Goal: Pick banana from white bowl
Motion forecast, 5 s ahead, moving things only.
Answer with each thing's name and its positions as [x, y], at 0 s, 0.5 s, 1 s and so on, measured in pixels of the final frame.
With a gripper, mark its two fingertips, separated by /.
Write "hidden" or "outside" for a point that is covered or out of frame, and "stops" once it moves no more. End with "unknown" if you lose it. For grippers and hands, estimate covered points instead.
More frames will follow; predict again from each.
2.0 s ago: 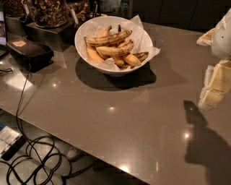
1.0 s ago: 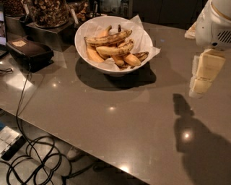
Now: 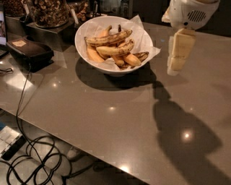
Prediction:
robot gripper with cream fingers: [173, 73]/[163, 20] [167, 70]/[158, 18] [156, 63]/[146, 14] [146, 62]/[138, 21] [138, 62]/[130, 26] [134, 57]/[126, 28] [130, 54]/[123, 29] [128, 52]/[121, 29] [126, 51]/[119, 30] [124, 51]/[118, 32] [123, 52]/[117, 35]

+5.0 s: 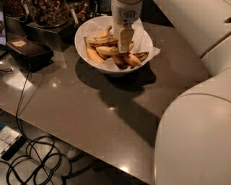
brown-spotted yellow banana: [116, 49] [116, 49] [116, 49] [116, 49] [116, 49] [116, 49] [117, 49] [119, 49] [123, 46] [122, 43] [111, 43]
robot gripper with cream fingers: [123, 52]/[117, 35] [123, 53]/[117, 38] [122, 55]/[117, 40] [122, 56]/[117, 42] [122, 58]/[117, 44] [122, 58]/[117, 45] [121, 57]/[118, 46] [123, 57]/[120, 45] [127, 55]/[123, 42] [126, 53]/[123, 40] [117, 53]/[113, 39]

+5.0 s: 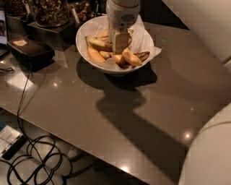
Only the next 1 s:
brown-spotted yellow banana: [111, 43] [102, 42] [100, 41]
robot gripper with cream fingers: [117, 53]/[113, 39] [109, 51]/[104, 38] [108, 51]/[102, 37]

